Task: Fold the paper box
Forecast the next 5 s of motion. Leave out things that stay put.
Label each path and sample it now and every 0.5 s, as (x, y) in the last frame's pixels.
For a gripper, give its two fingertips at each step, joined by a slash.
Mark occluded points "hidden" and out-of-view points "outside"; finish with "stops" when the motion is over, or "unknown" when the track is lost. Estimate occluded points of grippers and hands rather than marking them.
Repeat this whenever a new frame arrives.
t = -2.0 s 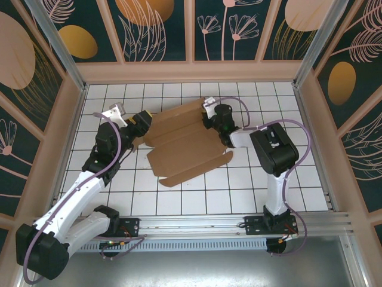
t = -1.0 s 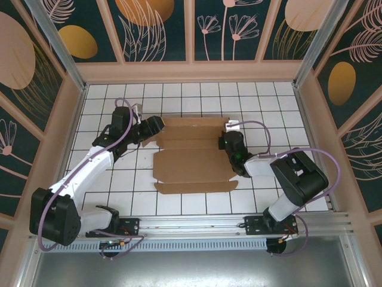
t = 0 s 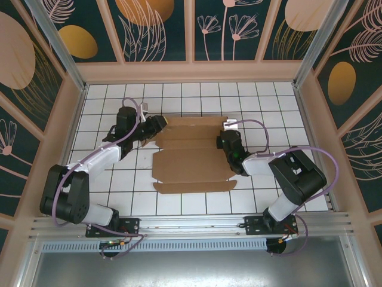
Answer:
robot's left gripper: (164, 124)/(167, 121) (160, 126)/(166, 120) (151, 135)/(153, 134) (152, 136)/(154, 135) (163, 140)/(165, 138) (163, 140)/(166, 138) (130, 118)/(134, 116) (127, 124)/(144, 120) (139, 127)/(147, 126) (146, 126)/(155, 124) (151, 126)/(161, 125)

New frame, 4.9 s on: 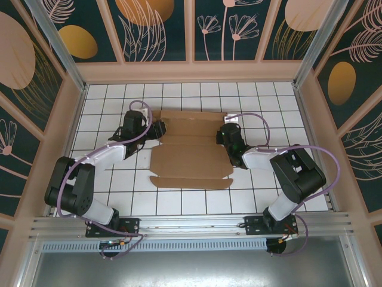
robot's left gripper: (153, 127)/(163, 126) (126, 112)/(138, 109) (133, 118)/(141, 115) (146, 129)/(153, 126) (153, 133)/(161, 131) (152, 136)/(160, 136) (152, 130)/(159, 132) (154, 127)/(164, 131) (156, 127)/(166, 131) (156, 124)/(158, 125) (155, 122)/(156, 122)

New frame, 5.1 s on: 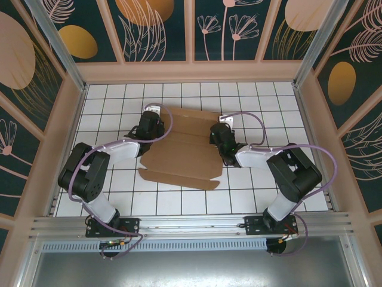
brown cardboard box: (183, 149) (188, 148) (191, 150) (191, 150) (191, 150) (192, 150) (192, 150) (192, 150) (192, 150) (191, 146) (190, 138)
robot's left gripper: (155, 122)/(156, 122) (152, 129)/(162, 130) (149, 128)/(160, 128) (142, 113)/(155, 112) (155, 114)/(165, 111) (157, 121)/(165, 118) (158, 124)/(164, 121) (150, 116)/(162, 112) (138, 107)/(152, 105) (139, 108)/(152, 107) (131, 105)/(146, 103)
robot's right gripper: (219, 129)/(220, 129) (224, 127)/(225, 127) (219, 132)/(232, 131) (224, 123)/(236, 122) (221, 119)/(232, 121) (221, 119)/(230, 121) (221, 122)/(230, 124) (223, 111)/(230, 111) (210, 117)/(210, 117) (217, 112)/(217, 112) (228, 102)/(228, 102)

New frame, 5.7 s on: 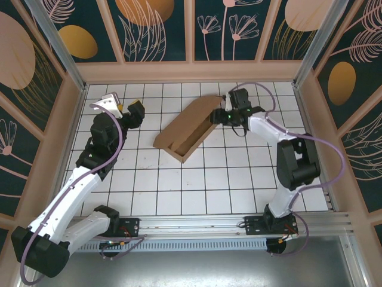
brown cardboard box: (189, 127) (187, 125) (185, 124) (186, 123) (189, 121) (189, 120) stops
robot's left gripper: (121, 105)/(137, 101) (121, 105)/(137, 101) (121, 105)/(138, 101) (124, 106)/(140, 102) (127, 108)/(143, 104) (129, 113)/(145, 110) (134, 116)/(149, 116) (140, 111)/(155, 115) (146, 114)/(157, 119) (150, 115)/(156, 118) (153, 114)/(154, 115)
robot's right gripper: (213, 119)/(224, 119) (204, 104)/(219, 101) (202, 111)/(211, 108) (219, 127)/(223, 127) (217, 123)/(229, 124) (217, 105)/(229, 106) (224, 108)/(236, 104) (223, 101)/(231, 94) (221, 98)/(228, 90) (221, 96)/(225, 91) (220, 98)/(220, 98)

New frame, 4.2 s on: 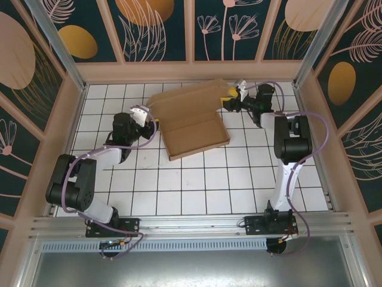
brown cardboard box: (189, 120) (192, 118) (186, 118) (182, 119) (181, 118) (177, 117) (175, 120) (175, 128) (173, 133) (170, 135) (169, 139)
robot's left gripper: (149, 116)/(157, 120) (152, 115)/(155, 117) (150, 114)/(151, 114) (151, 113)/(157, 114) (152, 112)/(157, 113) (151, 114)/(156, 115) (150, 114)/(155, 115) (149, 118)/(154, 118) (145, 128)/(148, 128) (143, 129)/(145, 129) (142, 135)/(143, 135)
robot's right gripper: (221, 98)/(227, 91) (221, 95)/(222, 94) (217, 100)/(217, 100) (212, 104)/(212, 104) (210, 105)/(210, 104) (206, 104)/(206, 104) (199, 107)/(204, 106) (204, 116)/(208, 115) (208, 125)/(208, 125) (201, 124)/(201, 124) (198, 132)/(198, 132)

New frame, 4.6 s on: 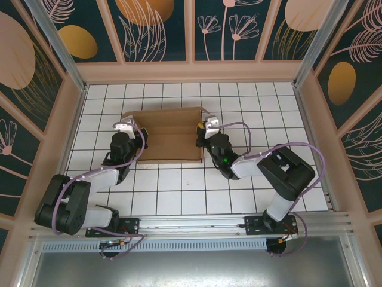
brown cardboard box: (169, 135) (169, 140) (168, 145) (170, 146) (171, 147) (173, 148) (172, 146) (172, 145) (172, 144) (175, 146) (177, 148)
robot's left gripper: (142, 129)/(144, 129) (142, 136)/(143, 136) (141, 141)/(141, 141) (138, 148)/(138, 148) (140, 148)/(140, 148) (144, 145)/(145, 144) (144, 144)/(149, 142) (135, 146)/(140, 142) (122, 124)/(130, 120) (140, 125)/(151, 123) (142, 135)/(152, 133)
robot's right gripper: (200, 124)/(200, 124) (199, 134)/(199, 134) (202, 139)/(202, 139) (202, 146)/(205, 144) (210, 152)/(217, 148) (226, 119)/(229, 118) (180, 123)/(184, 122) (183, 134)/(188, 133) (183, 148)/(189, 147) (187, 153)/(196, 151) (208, 145)/(221, 146)

